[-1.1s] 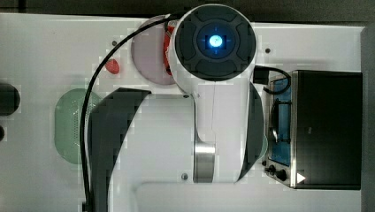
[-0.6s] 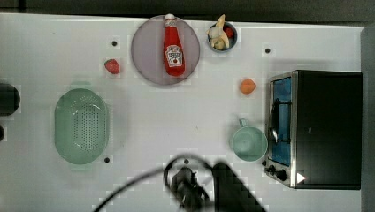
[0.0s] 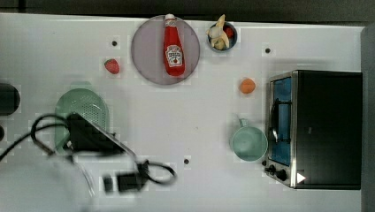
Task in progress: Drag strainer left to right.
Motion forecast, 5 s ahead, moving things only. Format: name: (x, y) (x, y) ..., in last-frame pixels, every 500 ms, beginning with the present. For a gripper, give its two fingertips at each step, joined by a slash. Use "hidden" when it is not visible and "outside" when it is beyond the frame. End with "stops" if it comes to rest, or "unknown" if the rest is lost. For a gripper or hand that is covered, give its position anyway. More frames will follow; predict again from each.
green oval strainer: (81, 126) (81, 126) (82, 127) (83, 129) (91, 127) (102, 127) (117, 126) (135, 123) (155, 122) (172, 123) (193, 122)
gripper: (137, 166)/(104, 140) (96, 161)/(77, 137) (76, 149)/(69, 122) (102, 148)/(98, 125) (115, 137)/(114, 114) (121, 146)/(120, 122) (133, 141)/(133, 118) (151, 138)/(151, 114) (172, 139)/(175, 116) (184, 138)/(185, 115) (204, 139)/(205, 116)

